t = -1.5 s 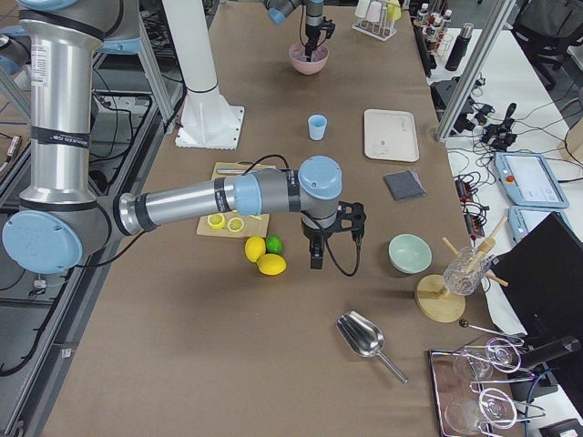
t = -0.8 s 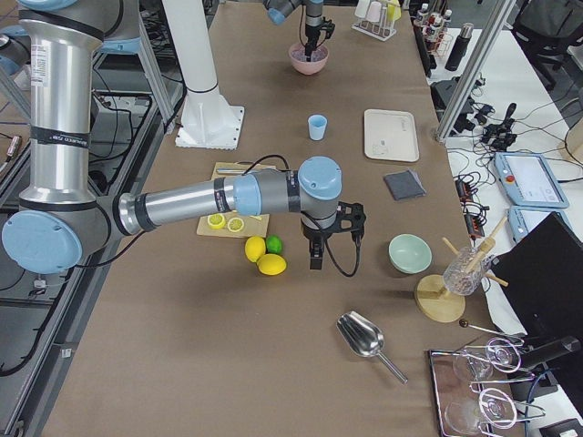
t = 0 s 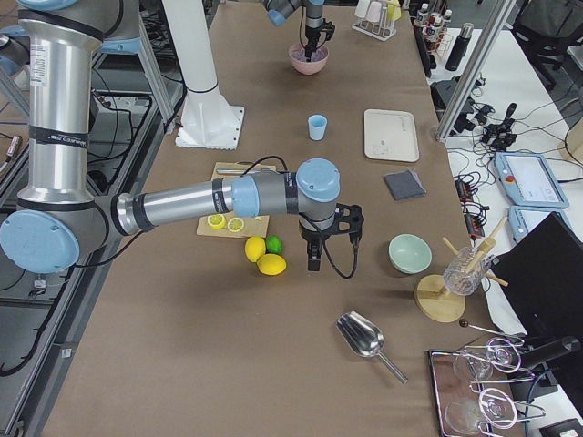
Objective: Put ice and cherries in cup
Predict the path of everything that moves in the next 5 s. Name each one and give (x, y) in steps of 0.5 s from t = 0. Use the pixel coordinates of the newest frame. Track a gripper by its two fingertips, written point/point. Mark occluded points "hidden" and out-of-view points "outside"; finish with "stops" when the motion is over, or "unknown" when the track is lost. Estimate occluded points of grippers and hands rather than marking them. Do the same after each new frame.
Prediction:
clear ice cube: (309, 60) (308, 57) (308, 55) (307, 52) (314, 51) (319, 59) (317, 82) (315, 106) (313, 114) (312, 117) hidden
robot's left gripper: (313, 55)/(308, 65) (312, 58)/(309, 64) (310, 60)/(309, 62) (308, 54)/(307, 56) (311, 47)/(310, 49) (324, 61)/(323, 63) (317, 89)/(316, 90) (317, 104)/(315, 106) (316, 115)/(315, 117) (316, 112)/(311, 119) (330, 86)/(326, 93)
robot's right gripper: (315, 236)/(314, 266) (315, 236)/(314, 266) (314, 234)/(313, 265) (315, 232)/(314, 262) (314, 230)/(314, 261) (311, 228)/(311, 259) (312, 226)/(312, 256) (313, 227)/(313, 257) (312, 227)/(313, 257) (313, 226)/(313, 256) (319, 218)/(322, 247)

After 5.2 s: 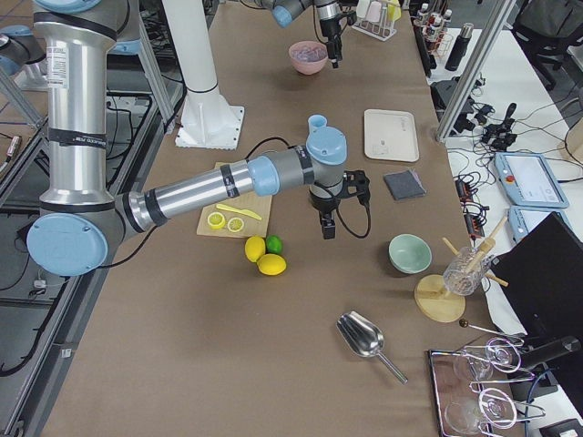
dark red cherries: hidden hidden (316, 200) (316, 200) (316, 200) (316, 200) (316, 200) (316, 200) (316, 199) (320, 182) (324, 159)
robot's left gripper: (338, 66)/(334, 73) (346, 43)/(341, 50) (349, 38)/(343, 45) stops
robot's right gripper: (322, 211)/(327, 238) (325, 188)/(331, 210) (324, 179)/(327, 200) (319, 183)/(321, 203) (314, 184)/(315, 203) (314, 189)/(315, 208) (315, 191)/(316, 209) (317, 196)/(318, 205) (317, 199)/(317, 199) (319, 188)/(319, 189) (326, 155)/(326, 156)

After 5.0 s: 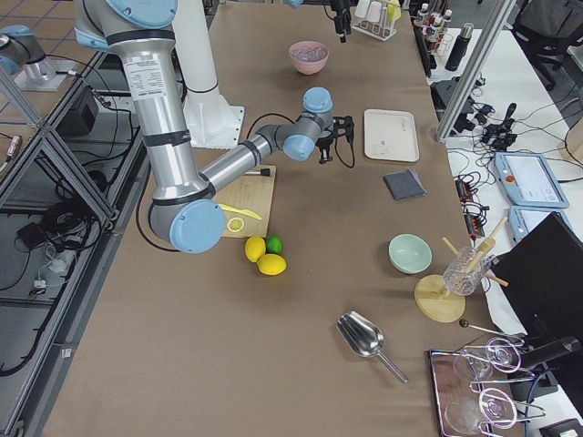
dark red cherries: (324, 161) (322, 139) (320, 117) (318, 110) (316, 116) (314, 122) hidden hidden hidden hidden hidden
robot's left gripper: (348, 38)/(343, 45) (348, 38)/(343, 46) (348, 38)/(343, 46) (348, 39)/(342, 46) (347, 40)/(342, 47) (347, 41)/(342, 48) (348, 41)/(343, 48) (355, 33)/(352, 41) (360, 19)/(359, 29) outside/(354, 2) outside
robot's right gripper: (326, 160)/(326, 161) (326, 115)/(326, 116) (321, 102)/(321, 102) (325, 111)/(325, 112) (319, 117)/(319, 117) (317, 119)/(317, 121) (320, 101)/(319, 119) (335, 102)/(332, 124) (339, 151)/(340, 174) (334, 210)/(338, 236) (306, 264)/(310, 296)

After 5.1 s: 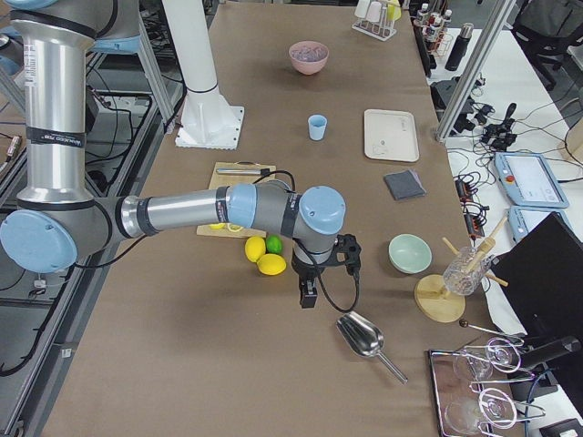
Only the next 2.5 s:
robot's right gripper: (302, 269)/(305, 302) (297, 280)/(297, 313) (300, 282)/(301, 316) stops

